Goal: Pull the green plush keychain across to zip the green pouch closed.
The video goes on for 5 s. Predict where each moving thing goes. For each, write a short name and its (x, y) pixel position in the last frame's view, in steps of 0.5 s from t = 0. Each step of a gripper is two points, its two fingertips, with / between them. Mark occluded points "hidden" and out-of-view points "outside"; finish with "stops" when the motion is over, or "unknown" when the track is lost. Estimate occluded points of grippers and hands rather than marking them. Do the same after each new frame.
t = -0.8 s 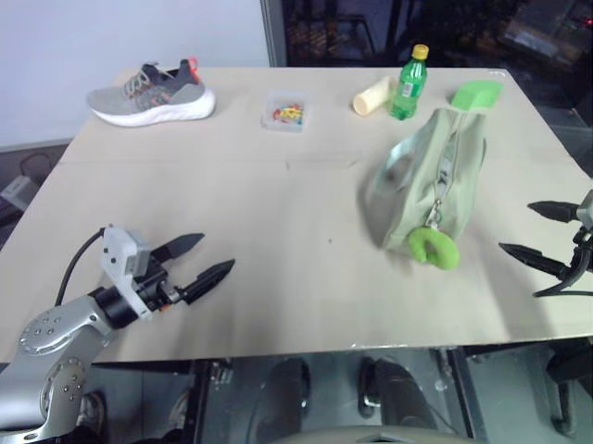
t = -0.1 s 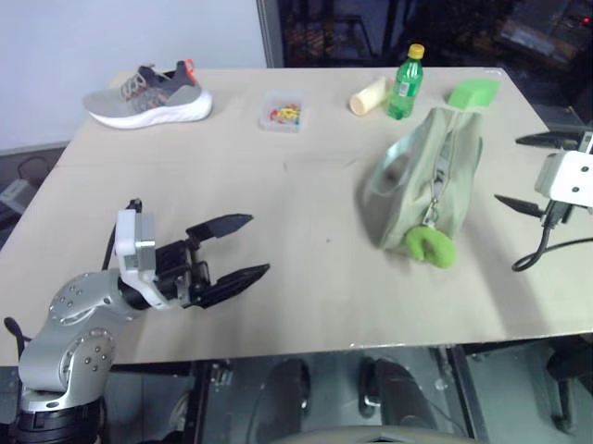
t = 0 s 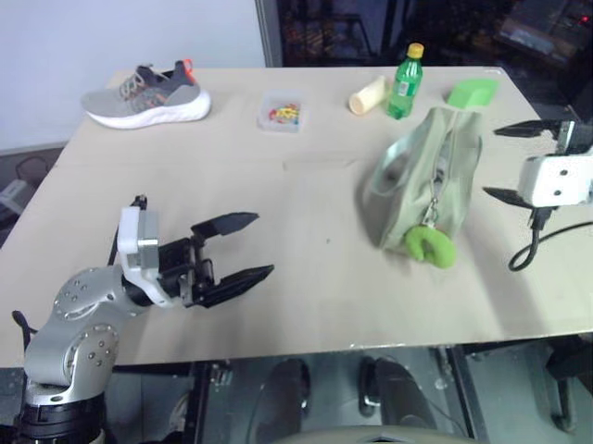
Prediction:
green zippered pouch: (429, 181) (407, 171) (385, 161) (334, 160) (327, 162) (286, 171) (285, 172) (284, 171) stops
green plush keychain: (430, 246) (391, 216) (352, 187) (262, 180) (263, 188) (203, 179) (210, 189) (215, 132) (243, 129) (241, 131) (240, 134)
left gripper: (259, 216)/(274, 266) (256, 208)/(275, 253) (252, 201)/(276, 241) (234, 204)/(264, 236) (224, 203)/(258, 234) (180, 194)/(221, 214) (173, 181)/(216, 203) (199, 125)/(211, 143) (237, 116)/(245, 149) (223, 143)/(235, 168) (208, 170)/(225, 188)
right gripper: (482, 188)/(493, 131) (433, 173)/(443, 131) (385, 159)/(394, 131) (302, 159)/(308, 143) (316, 162)/(320, 146) (269, 157)/(275, 144) (267, 160)/(273, 147) (264, 158)/(270, 145) (260, 157)/(267, 144) (289, 189)/(300, 160) (318, 220)/(332, 176)

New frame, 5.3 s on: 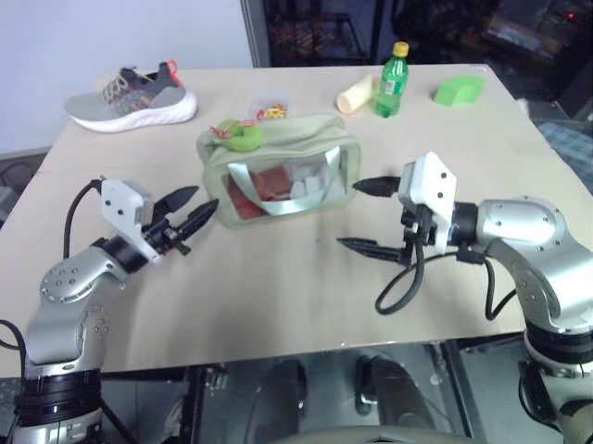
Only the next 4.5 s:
green zippered pouch: (280, 170) (281, 170) (284, 170) (283, 170) (282, 170) (281, 173) (281, 183) (280, 183) (278, 186) (280, 194)
green plush keychain: (239, 135) (242, 134) (246, 133) (242, 131) (238, 131) (238, 129) (248, 115) (284, 115) (365, 132) (378, 187)
left gripper: (199, 187)/(219, 200) (205, 183)/(220, 191) (212, 184)/(221, 187) (211, 185)/(221, 188) (210, 186)/(219, 189) (210, 189)/(219, 192) (211, 197)/(221, 199) (209, 199)/(219, 201) (206, 202)/(216, 204) (208, 205)/(218, 207)
right gripper: (335, 239)/(352, 186) (297, 206)/(320, 150) (253, 161)/(283, 105) (237, 148)/(253, 111) (235, 139)/(243, 126) (235, 133)/(240, 126) (245, 119)/(250, 113) (281, 119)/(285, 113) (362, 134)/(366, 129) (374, 189)/(379, 184)

